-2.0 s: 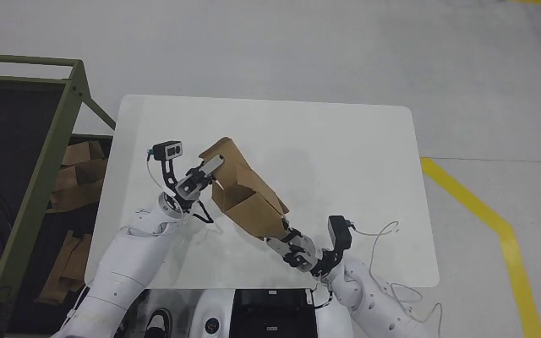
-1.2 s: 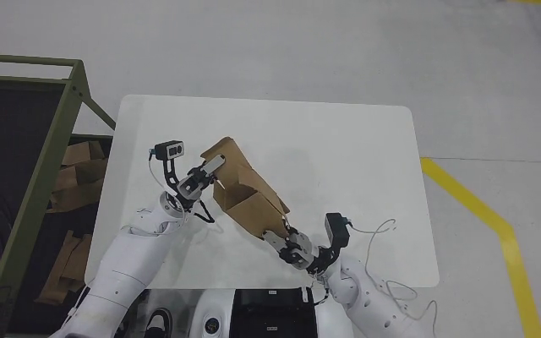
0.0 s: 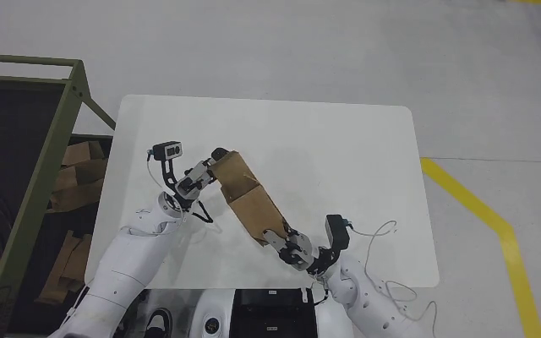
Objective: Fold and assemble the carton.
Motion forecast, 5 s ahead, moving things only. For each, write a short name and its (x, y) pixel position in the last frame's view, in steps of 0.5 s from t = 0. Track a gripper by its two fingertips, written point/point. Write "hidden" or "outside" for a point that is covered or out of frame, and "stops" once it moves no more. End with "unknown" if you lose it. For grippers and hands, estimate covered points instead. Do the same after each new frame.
brown cardboard carton: (251, 199) (261, 205) (264, 208) (264, 208) (261, 211) (254, 225) (255, 225) (260, 219) (270, 222) (274, 231) (271, 233)
robot's left gripper: (230, 154)/(202, 166) (204, 143)/(169, 157) (189, 140)/(141, 151) (189, 142)/(140, 154) (198, 145)/(147, 154) (202, 159)/(147, 159) (207, 177)/(158, 175) (214, 180)/(173, 181) (229, 194)/(195, 197) (239, 209)/(206, 213) (248, 217)/(222, 223)
robot's right gripper: (264, 230)/(264, 230) (267, 231)/(267, 231) (266, 231)/(266, 230) (268, 230)/(268, 230) (266, 230)/(266, 230) (257, 249)/(257, 248) (262, 248)/(262, 248) (267, 242)/(267, 242) (281, 245)/(281, 245) (285, 256)/(284, 255) (282, 256)/(282, 256)

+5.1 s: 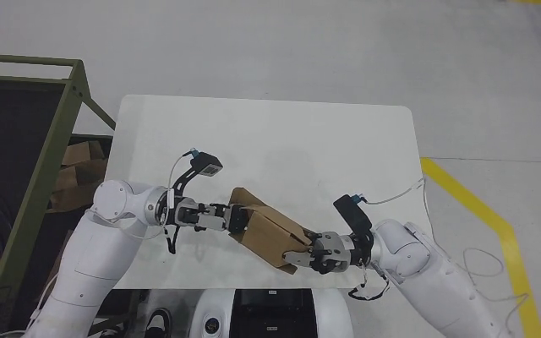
brown cardboard carton: (270, 232) (267, 234) (262, 236) (259, 237) (256, 237) (258, 236) (260, 235) (260, 235) (260, 232) (257, 228) (254, 223)
robot's left gripper: (248, 220)/(221, 225) (251, 229)/(225, 234) (253, 233)/(228, 237) (254, 235)/(227, 238) (257, 241)/(235, 245) (258, 243)/(246, 246) (260, 238)/(252, 241) (259, 239)/(257, 240) (257, 233)/(257, 234) (252, 224)/(252, 224) (249, 220)/(249, 220)
robot's right gripper: (282, 256)/(282, 255) (280, 257)/(279, 256) (275, 259)/(274, 258) (272, 259)/(271, 259) (270, 260)/(269, 260) (275, 254)/(275, 254) (275, 252)/(275, 252) (276, 252)/(276, 252) (288, 268)/(270, 239) (309, 288)/(284, 230) (316, 288)/(293, 226)

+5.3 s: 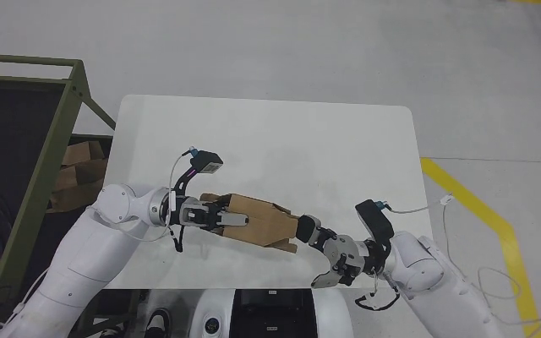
robot's right gripper: (316, 288)/(293, 226) (315, 281)/(293, 220) (319, 278)/(295, 218) (319, 266)/(293, 214) (322, 294)/(285, 227) (299, 303)/(268, 229) (286, 309)/(257, 232) (277, 307)/(252, 230) (272, 301)/(251, 227) (273, 284)/(255, 219) (276, 283)/(258, 219)

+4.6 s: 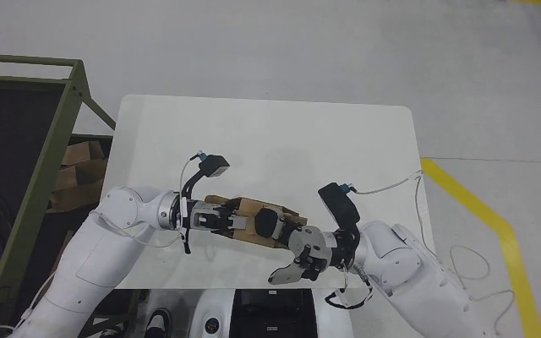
brown cardboard carton: (257, 221) (255, 221) (254, 220) (254, 220) (254, 219) (252, 217) stops
robot's left gripper: (259, 223)/(259, 223) (258, 223)/(258, 223) (258, 222)/(258, 222) (258, 223)/(258, 223) (255, 221)/(255, 221) (253, 219)/(253, 219) (251, 214)/(250, 214) (246, 212)/(246, 212) (243, 215)/(243, 215) (247, 214)/(247, 214) (248, 214)/(248, 214)
robot's right gripper: (274, 283)/(255, 219) (276, 284)/(258, 220) (278, 281)/(259, 219) (278, 281)/(259, 220) (281, 299)/(259, 226) (298, 329)/(274, 237) (309, 328)/(283, 236) (295, 331)/(287, 237) (287, 305)/(297, 223) (282, 311)/(293, 225) (279, 299)/(294, 219)

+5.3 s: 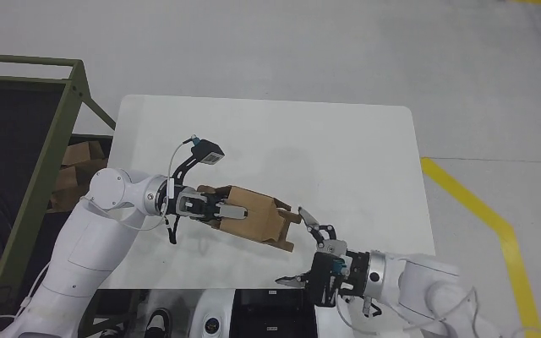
robot's right gripper: (276, 285)/(294, 212) (270, 258)/(303, 191) (273, 244)/(313, 183) (267, 239)/(308, 178) (258, 242)/(297, 180) (254, 243)/(292, 180) (253, 237)/(292, 176) (252, 236)/(291, 175) (254, 235)/(294, 174) (272, 258)/(306, 191) (272, 271)/(297, 199)

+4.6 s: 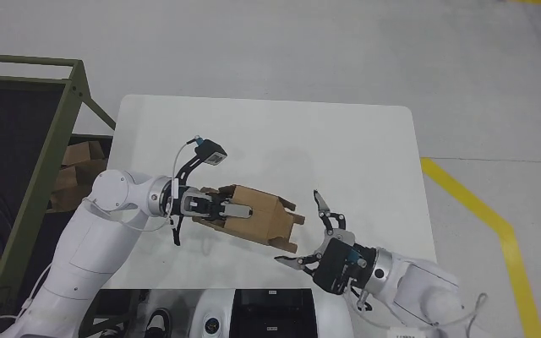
robot's right gripper: (274, 263)/(307, 194) (270, 270)/(293, 199) (262, 278)/(277, 205) (263, 284)/(280, 209) (256, 275)/(278, 201) (263, 261)/(292, 196) (260, 246)/(296, 185) (262, 242)/(300, 181) (262, 248)/(299, 186) (272, 246)/(302, 195) (271, 240)/(288, 208)

